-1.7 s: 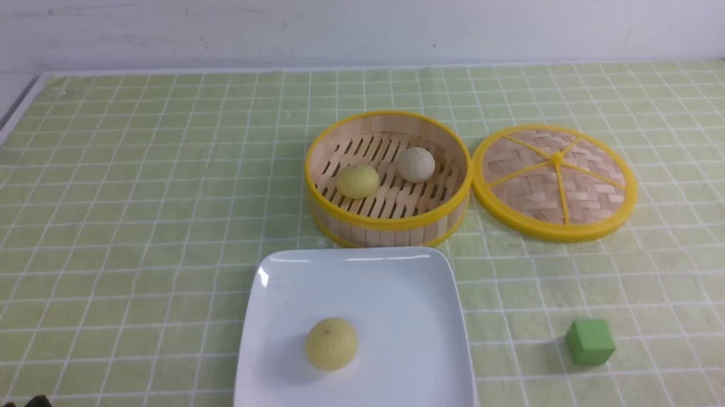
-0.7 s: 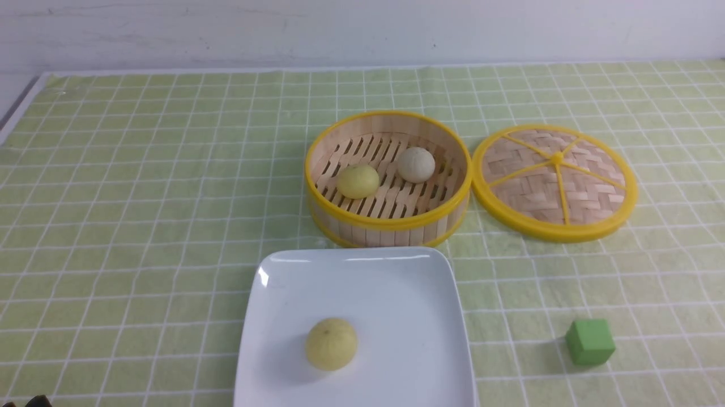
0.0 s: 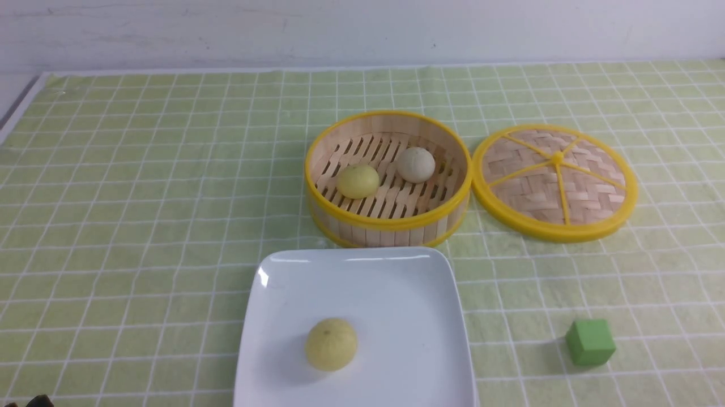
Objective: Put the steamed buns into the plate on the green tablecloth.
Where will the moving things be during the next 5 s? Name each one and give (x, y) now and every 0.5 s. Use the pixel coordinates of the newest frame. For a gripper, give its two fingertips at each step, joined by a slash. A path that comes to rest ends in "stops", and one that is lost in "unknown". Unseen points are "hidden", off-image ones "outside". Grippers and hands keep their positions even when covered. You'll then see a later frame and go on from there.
white steamed bun: (416, 164) (416, 164) (416, 164) (416, 164) (416, 165) (414, 192) (402, 313) (408, 336) stops
robot's left gripper: outside outside/(87, 393) (56, 390)/(56, 390) (100, 406)/(101, 406) (96, 397)/(107, 394) (90, 398)/(110, 391) (91, 384)/(112, 376) (91, 377)/(114, 369) (162, 306)/(162, 306) (298, 182)/(324, 181) (339, 157)/(364, 157)
robot's right gripper: outside outside outside (563, 316)/(567, 316) (420, 173)/(445, 165) (420, 158)/(425, 157) (400, 296)/(403, 294) (429, 258)/(472, 239) (623, 288)/(623, 288) (691, 376)/(692, 376) (672, 362)/(673, 362)

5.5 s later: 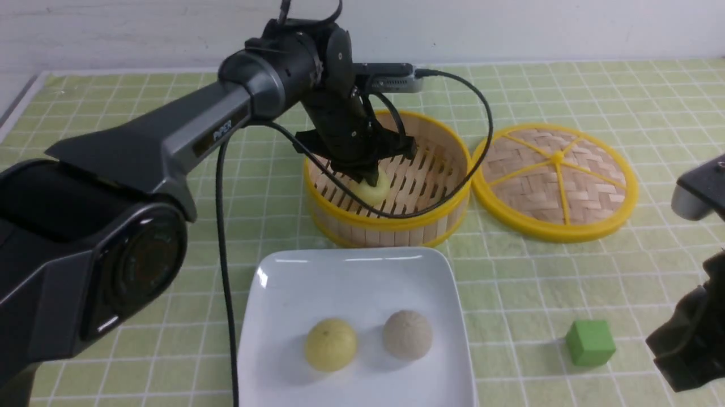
yellow steamed bun: (369, 185) (293, 120) (310, 283) (307, 283) stops
robot's left gripper: (371, 180)/(375, 180) (297, 102)/(299, 103) (311, 270)/(317, 271) (306, 259)/(339, 263) (302, 265)/(336, 269) (314, 253)/(334, 255) (307, 240)/(308, 240) (158, 186)/(158, 186) (101, 272)/(101, 272) (121, 364)/(123, 364) (55, 404)/(57, 404)
robot's right gripper: (657, 348)/(658, 347) (637, 328)/(639, 327) (652, 332)/(655, 330) outside outside outside outside outside stops

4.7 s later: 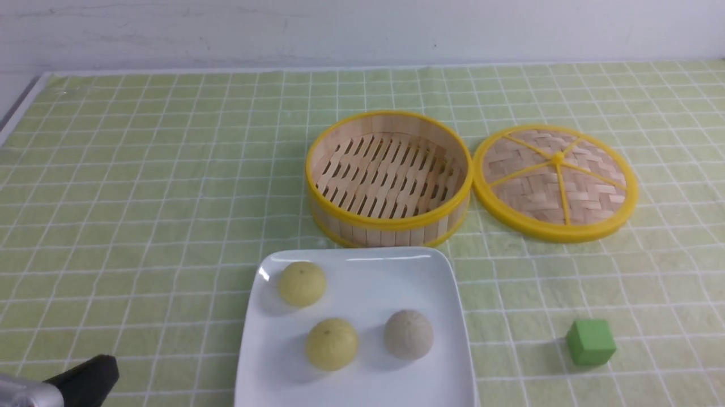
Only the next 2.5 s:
robot's left gripper: (109, 368)/(111, 368) outside outside stops

